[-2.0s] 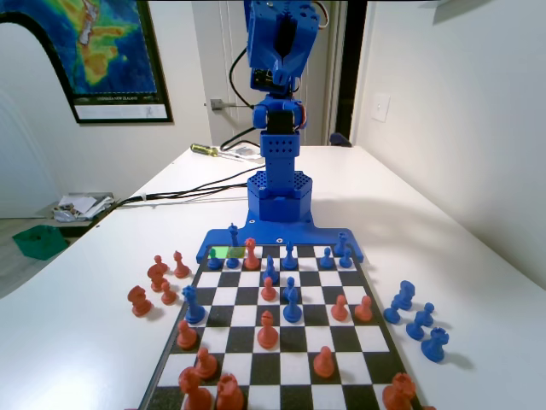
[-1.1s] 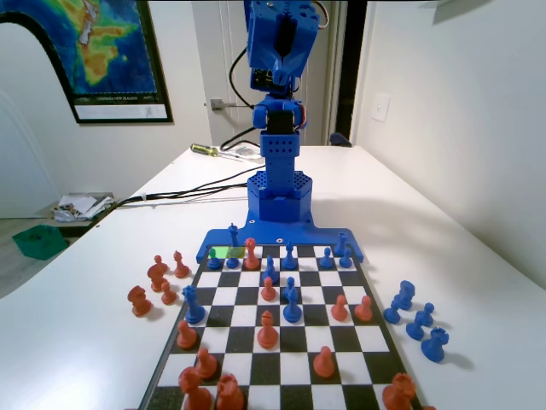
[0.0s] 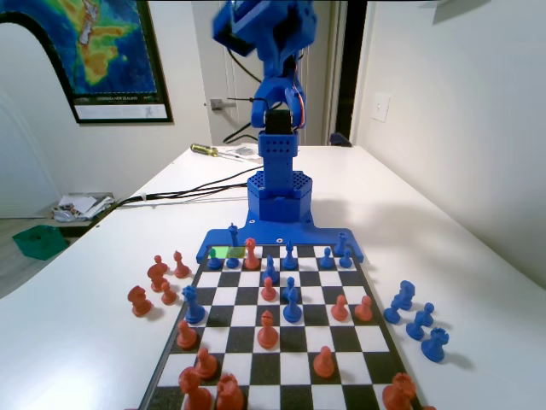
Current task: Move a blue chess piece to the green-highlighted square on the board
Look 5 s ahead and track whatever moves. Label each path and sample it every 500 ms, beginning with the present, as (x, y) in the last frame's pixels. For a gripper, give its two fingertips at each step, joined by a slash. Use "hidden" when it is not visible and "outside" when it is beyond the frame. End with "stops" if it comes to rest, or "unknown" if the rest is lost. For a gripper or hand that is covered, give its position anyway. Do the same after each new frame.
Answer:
gripper: (267, 106)/(267, 106) (257, 164)/(260, 162) (254, 191)/(261, 186) (248, 212)/(256, 206) (236, 225)/(246, 218) (230, 232)/(241, 225) (232, 236)/(243, 230) (234, 241)/(245, 233) (233, 242)/(244, 235) (232, 247)/(243, 239) (231, 251)/(242, 244)

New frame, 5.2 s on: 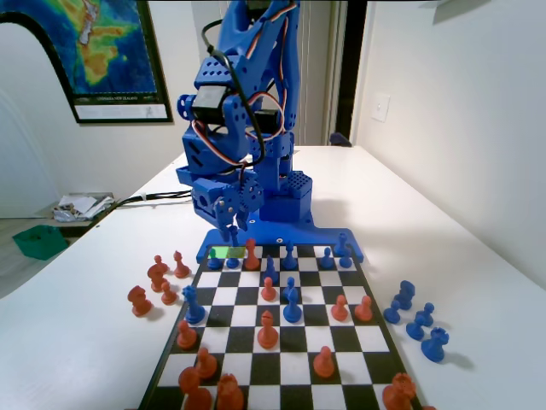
blue chess king: (234, 240) (234, 240) (233, 235) (227, 226) (220, 229) (214, 236) (213, 239) stops
gripper: (232, 252)/(243, 245) (232, 255)/(240, 250) (232, 254)/(235, 252) (227, 237)/(230, 235) (219, 244)/(222, 242) (212, 250)/(215, 249) (211, 252)/(214, 250) (212, 253)/(216, 251) (213, 254)/(223, 250) (205, 235)/(215, 229) (210, 189)/(221, 183)

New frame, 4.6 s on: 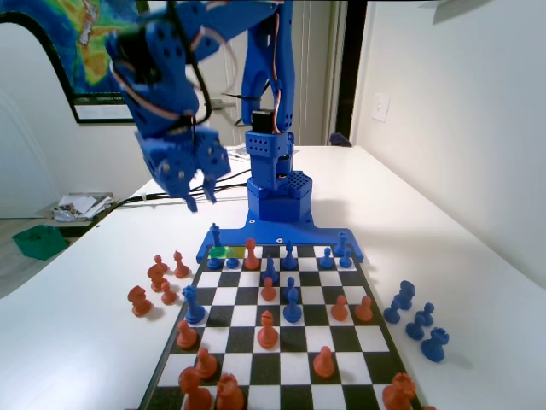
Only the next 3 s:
gripper: (205, 226)/(215, 220) (219, 170)/(232, 166) (263, 105)/(272, 106) (272, 105)/(272, 105) (277, 124)/(277, 124) (277, 109)/(277, 109) (274, 103)/(274, 103)

